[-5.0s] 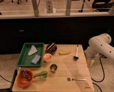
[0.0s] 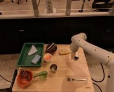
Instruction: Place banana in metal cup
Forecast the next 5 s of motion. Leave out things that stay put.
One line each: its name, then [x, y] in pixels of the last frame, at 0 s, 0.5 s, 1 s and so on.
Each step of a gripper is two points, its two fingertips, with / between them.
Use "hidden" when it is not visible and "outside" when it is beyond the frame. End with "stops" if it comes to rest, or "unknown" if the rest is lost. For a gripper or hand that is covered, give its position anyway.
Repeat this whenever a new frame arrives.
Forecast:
robot's right gripper: [72, 59]/[70, 49] [70, 59]/[68, 49] [69, 60]/[67, 50] [68, 60]/[66, 51] [68, 61]/[66, 51] [68, 61]/[65, 52] [67, 61]/[65, 52] stops

